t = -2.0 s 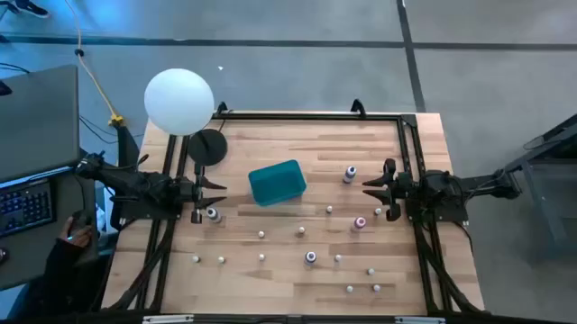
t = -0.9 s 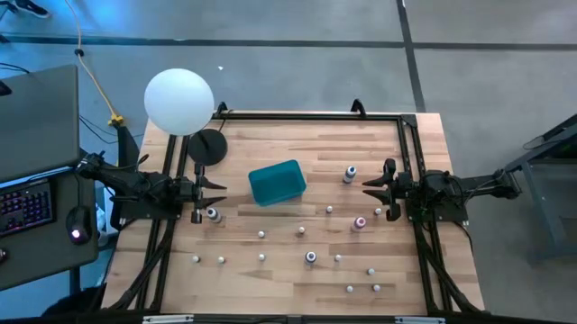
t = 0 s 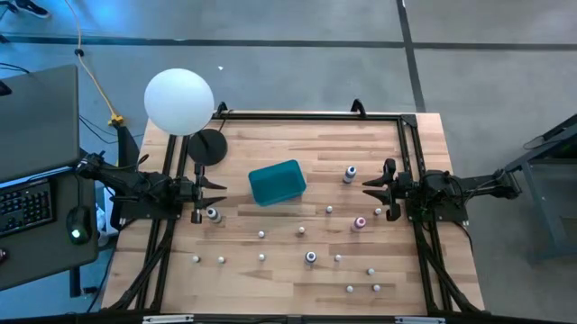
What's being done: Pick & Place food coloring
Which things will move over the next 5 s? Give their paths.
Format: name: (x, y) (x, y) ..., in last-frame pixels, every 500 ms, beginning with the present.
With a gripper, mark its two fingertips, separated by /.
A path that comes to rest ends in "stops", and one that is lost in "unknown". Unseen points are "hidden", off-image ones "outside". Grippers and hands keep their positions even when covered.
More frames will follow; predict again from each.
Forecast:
blue food coloring bottle: (349, 175) (349, 175) (349, 175) (349, 175) (349, 175) (349, 175) (349, 175) (349, 174) (346, 172) (337, 162) (294, 169)
robot's left gripper: (227, 191)/(227, 198) (227, 191)/(227, 198) (227, 191)/(227, 198) (227, 191)/(226, 198) (224, 185)/(223, 192) (219, 180)/(218, 187) (227, 178)/(227, 185) (236, 183)/(236, 190) (237, 184)/(237, 191) (237, 184)/(237, 191) (236, 178)/(237, 185)
robot's right gripper: (363, 191)/(363, 184) (363, 191)/(363, 184) (363, 191)/(363, 184) (364, 188)/(364, 182) (367, 178)/(368, 172) (363, 169)/(365, 163) (355, 170)/(357, 165) (349, 170)/(351, 165) (347, 167)/(349, 165) (343, 156)/(343, 154) (293, 164)/(293, 161)

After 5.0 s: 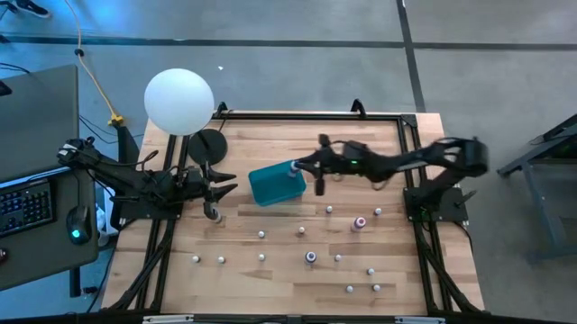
robot's left gripper: (236, 178)/(237, 185) (237, 182)/(237, 188) (237, 182)/(237, 189) (236, 188)/(236, 195) (215, 208)/(218, 213) (211, 213)/(214, 218) (212, 204)/(215, 210) (208, 206)/(211, 212) (210, 207)/(212, 211) (224, 203)/(224, 203) (266, 169)/(266, 169)
robot's right gripper: (293, 164)/(293, 161) (287, 162)/(288, 160) (287, 163)/(288, 157) (293, 164)/(294, 157) (299, 176)/(299, 169) (299, 176)/(299, 169) (299, 176)/(299, 169) (299, 177)/(299, 170) (300, 177)/(300, 170) (316, 173)/(316, 165) (327, 174)/(327, 166)

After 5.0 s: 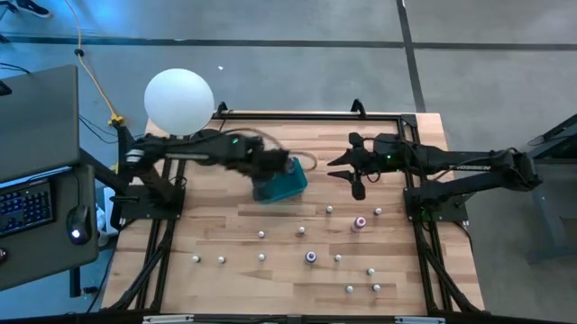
teal plastic container: (279, 180) (280, 176) (286, 172) (288, 169) stops
blue food coloring bottle: (290, 166) (296, 164) (304, 162) (307, 160) (307, 159) (307, 158) (307, 158) (307, 158) (307, 158) hidden hidden
pink food coloring bottle: (358, 224) (358, 224) (358, 224) (358, 224) (358, 224) (358, 224) (357, 227) (357, 228) (341, 215) (295, 175) hidden
robot's left gripper: (266, 169)/(266, 169) (278, 161)/(278, 162) (286, 161)/(286, 162) (292, 155)/(292, 158) (296, 149)/(297, 153) (299, 135)/(300, 139) (296, 134)/(297, 138) (297, 136)/(297, 141) (283, 138)/(283, 142) (271, 140)/(271, 145) (247, 172)/(247, 176)
robot's right gripper: (327, 174)/(327, 166) (329, 173)/(330, 165) (330, 173)/(331, 166) (331, 174)/(331, 166) (333, 175)/(333, 168) (345, 196)/(345, 188) (360, 227)/(359, 220) (360, 225)/(360, 221) (340, 211)/(340, 209) (296, 173)/(296, 170) (288, 158)/(288, 156)

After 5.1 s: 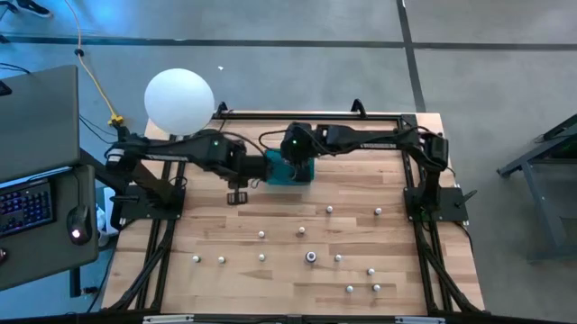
robot's left gripper: (243, 174)/(243, 178) (245, 175)/(245, 179) (246, 178)/(247, 182) (253, 182)/(253, 186) (295, 213)/(295, 217) (314, 251)/(313, 256) (317, 248)/(314, 258) (317, 249)/(313, 259) (316, 251)/(316, 252) (309, 191)/(309, 193) (283, 143)/(284, 145)
robot's right gripper: (288, 156)/(288, 154) (288, 150)/(289, 148) (289, 145)/(290, 139) (310, 154)/(309, 147) (347, 180)/(347, 173) (346, 194)/(346, 188) (345, 201)/(344, 194) stops

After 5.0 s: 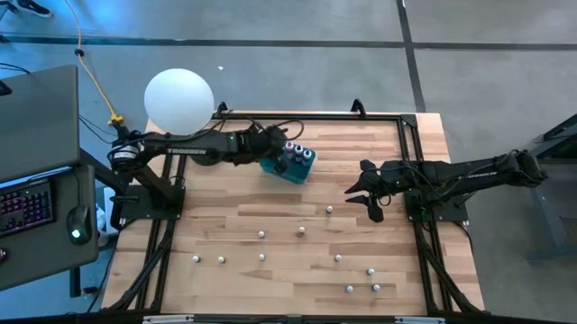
small white cap: (329, 210) (329, 210) (329, 210) (329, 210) (329, 210) (329, 210) (331, 209) (338, 208) (335, 205) (318, 190) (297, 167)
robot's left gripper: (282, 143)/(283, 145) (279, 137)/(280, 138) (286, 136)/(288, 139) (285, 128)/(289, 132) (288, 131)/(292, 137) (280, 132)/(284, 138) (278, 133)/(282, 140) stops
robot's right gripper: (345, 201)/(344, 194) (345, 200)/(344, 194) (345, 200)/(344, 193) (345, 200)/(344, 193) (333, 211)/(332, 204) (327, 211)/(327, 206) (326, 211)/(326, 208) (335, 211)/(335, 205) (338, 210)/(338, 205) (313, 182)/(313, 179) (298, 168)/(299, 167)

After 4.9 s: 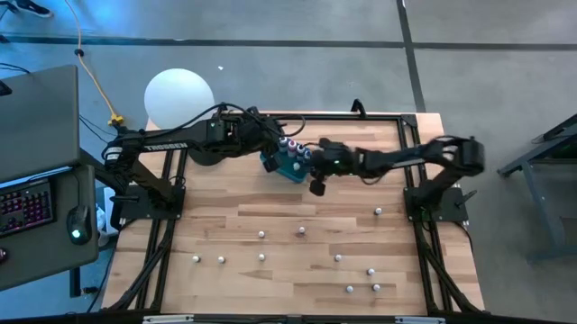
small white cap: (301, 231) (301, 231) (301, 231) (301, 231) (299, 228) (295, 209) (291, 170) (282, 162) (277, 162) stops
robot's left gripper: (276, 131)/(279, 138) (272, 133)/(276, 140) (265, 177)/(266, 185) (241, 210)/(241, 217) (219, 211)/(221, 218) (221, 216)/(223, 223) (220, 230)/(221, 236) (218, 233)/(220, 239) (200, 250)/(201, 257) (184, 249)/(185, 255) (187, 255)/(186, 262)
robot's right gripper: (300, 168)/(300, 166) (296, 170)/(296, 168) (305, 223)/(303, 216) (296, 238)/(294, 229) (300, 237)/(298, 231) (284, 194)/(283, 191) (288, 164)/(288, 161) (287, 168)/(288, 160) (286, 208)/(284, 201) (289, 233)/(288, 225) (294, 250)/(294, 241)

